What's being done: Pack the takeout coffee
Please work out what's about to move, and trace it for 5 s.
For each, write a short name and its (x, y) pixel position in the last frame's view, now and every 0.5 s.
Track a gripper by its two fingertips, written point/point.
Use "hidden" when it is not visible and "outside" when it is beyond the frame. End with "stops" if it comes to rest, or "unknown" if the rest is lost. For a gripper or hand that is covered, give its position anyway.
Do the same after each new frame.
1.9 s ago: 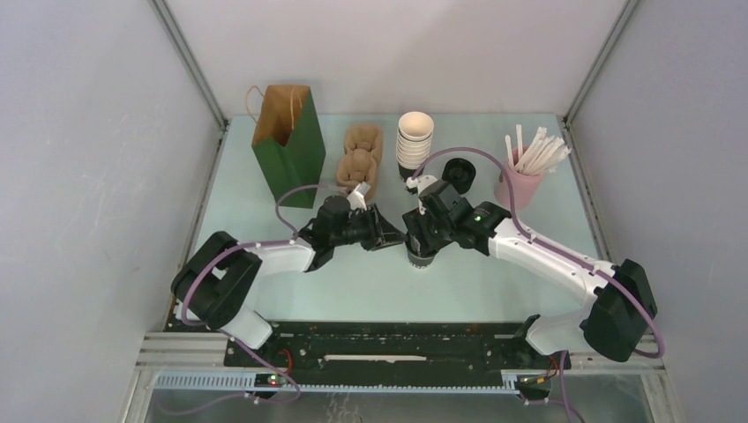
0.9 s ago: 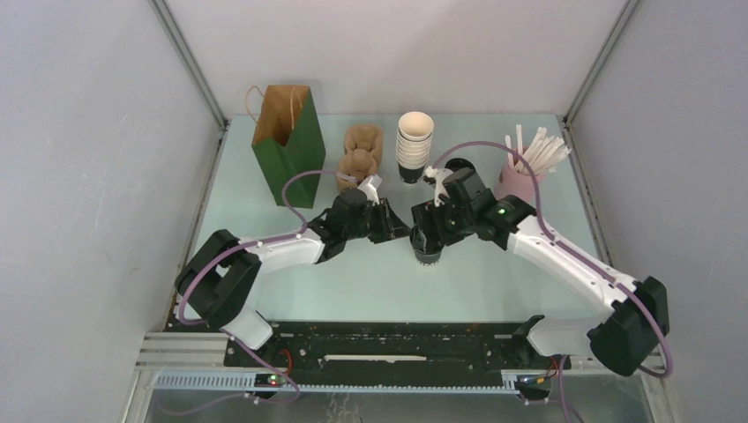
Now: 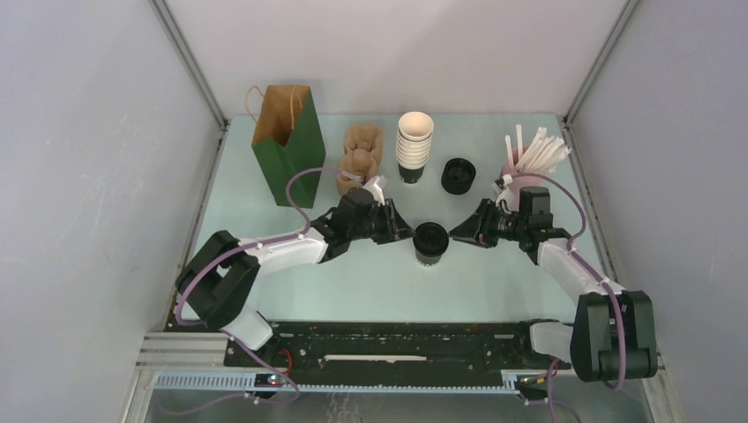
robot's right gripper: (450, 233)/(453, 236) (447, 233)/(450, 236) (447, 232)/(449, 233) (449, 228)/(450, 229) (448, 228)/(452, 231) (447, 224)/(452, 227) (455, 222)/(466, 228) (453, 251)/(458, 256) (454, 248)/(457, 251) stops

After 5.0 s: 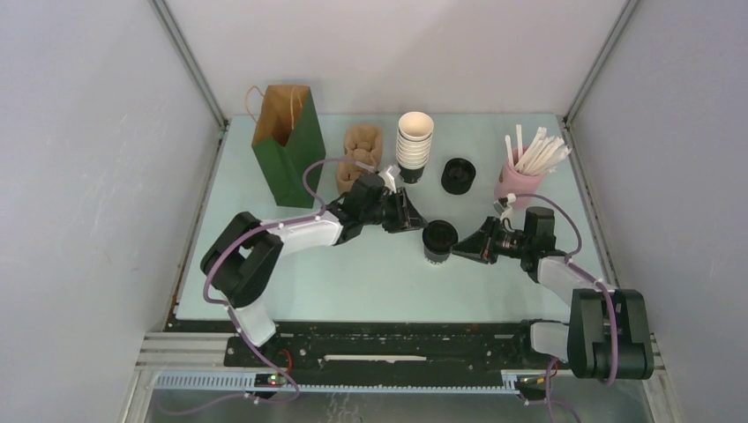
black lidded coffee cup: (439, 241) (439, 239) (440, 239) (441, 238) (442, 238) hidden hidden hidden (456, 230) (464, 228) (471, 227)
robot's left gripper: (420, 227)/(427, 226) (421, 226)/(427, 225) (420, 225)/(428, 225) (409, 227)/(423, 226) (389, 212)/(409, 212) (331, 227)/(356, 229) (289, 235)/(318, 233) (293, 236)/(322, 234) (296, 234)/(325, 232) stops
robot's right gripper: (451, 249)/(452, 250) (450, 248)/(452, 250) (455, 243)/(459, 247) (462, 232)/(472, 237) (443, 236)/(470, 234) (420, 250)/(451, 237) (403, 243)/(432, 224) (426, 236)/(452, 218) (434, 236)/(458, 219) (452, 228)/(478, 215) (470, 220)/(497, 211)

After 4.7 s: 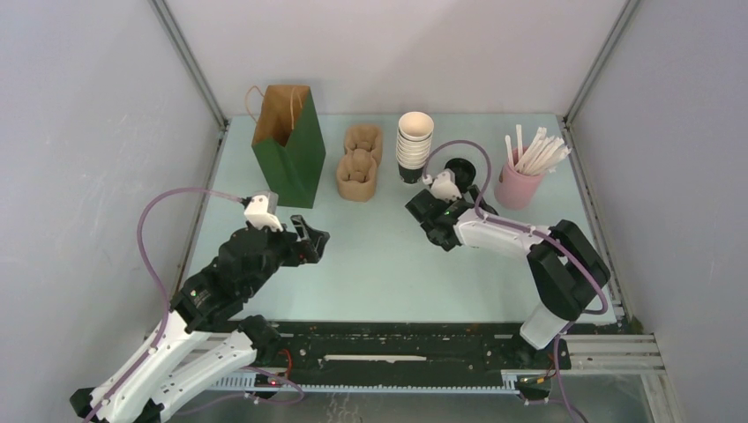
robot's left gripper: (299, 234)/(327, 233) (299, 233)/(328, 233) (300, 234)/(329, 233) (302, 233)/(331, 233) (303, 233)/(335, 233) (286, 232)/(320, 229) (258, 164)/(293, 155) (312, 169)/(333, 166) (329, 172)/(346, 170) stops
robot's right gripper: (466, 223)/(493, 212) (464, 224)/(491, 213) (454, 225)/(482, 212) (439, 222)/(468, 208) (411, 226)/(442, 211) (369, 209)/(398, 198) (359, 209)/(386, 198) (371, 180)/(379, 183) (371, 187)/(374, 191) (368, 178)/(372, 182) (369, 177)/(372, 181)

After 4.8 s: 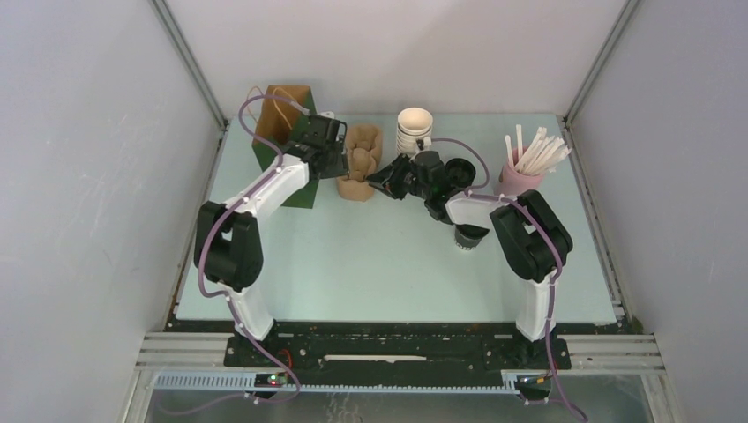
brown pulp cup carrier: (360, 160) (360, 160) (361, 160) (363, 165) (365, 175) (366, 178) (366, 178) (366, 178) (364, 177) (361, 173) (362, 170)
stack of pulp cup carriers: (359, 164) (359, 164) (360, 163) (362, 168) (365, 179) (366, 181) (366, 181) (366, 181) (364, 181) (367, 182) (373, 185)
robot's left gripper: (330, 173)/(344, 170) (335, 173)/(344, 171) (338, 174)/(342, 174) (340, 178)/(340, 178) (341, 193)/(341, 193) stops

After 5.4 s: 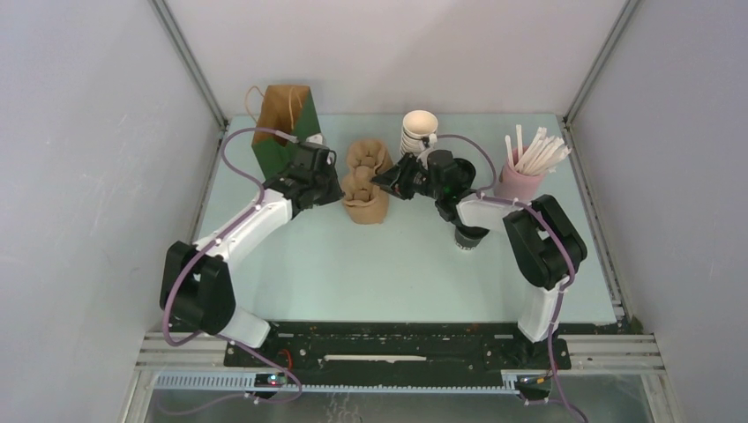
brown pulp cup carrier: (365, 174) (365, 174) (362, 172) (363, 174) (380, 182) (397, 189) (409, 191) (409, 194) (410, 197) (410, 200) (408, 205)
green paper bag: (290, 145) (290, 145) (290, 145) (290, 145) (290, 145) (290, 145) (290, 145) (289, 148) (282, 167) (285, 187) (309, 208)
robot's left gripper: (342, 194)/(342, 194) (346, 194)/(346, 194) (330, 188)/(345, 184) (331, 186)/(347, 181) (219, 160)/(246, 145) (222, 144)/(247, 130) (236, 133)/(253, 124) (249, 134)/(255, 131) (257, 136)/(257, 136) (260, 189)/(260, 189) (291, 212)/(291, 212)
robot's right gripper: (371, 180)/(375, 185) (374, 183)/(376, 184) (374, 178)/(374, 178) (375, 176)/(375, 176) (399, 193)/(399, 193) (422, 199)/(422, 199) (432, 200)/(432, 200) (432, 203)/(432, 203) (433, 204)/(433, 204) (431, 212)/(431, 212) (432, 215)/(432, 215)

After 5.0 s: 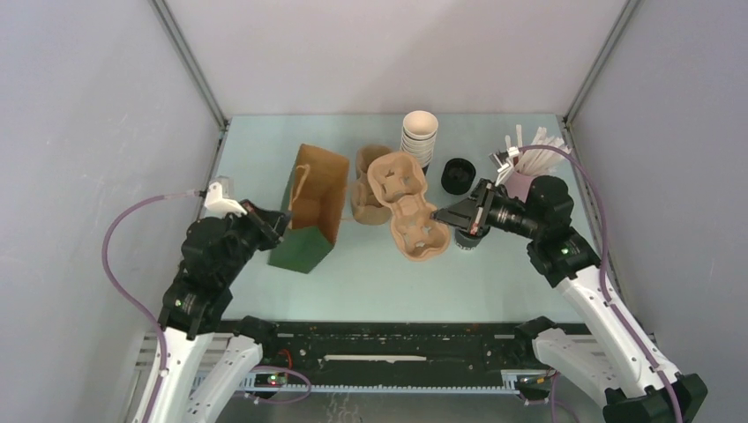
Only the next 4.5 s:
brown pulp cup carrier: (408, 206) (409, 200) (406, 196) (384, 194) (360, 183) (334, 161) (316, 149) (304, 173) (305, 175) (302, 179)
green paper bag: (311, 209) (333, 215) (335, 220) (333, 225) (329, 227) stops
robot's left gripper: (291, 212)/(291, 212) (307, 217)/(307, 217) (314, 222)/(314, 222) (315, 230)/(316, 230) (285, 245)/(300, 240) (246, 214)/(266, 218) (234, 159)/(270, 167) (253, 182)/(278, 177) (249, 164)/(267, 153) (261, 153)/(266, 149)
robot's right gripper: (432, 215)/(432, 215) (432, 210)/(432, 210) (430, 208)/(430, 208) (414, 206)/(414, 206) (382, 200)/(382, 200) (361, 177)/(361, 177) (342, 161)/(342, 161) (331, 180)/(331, 180) stops

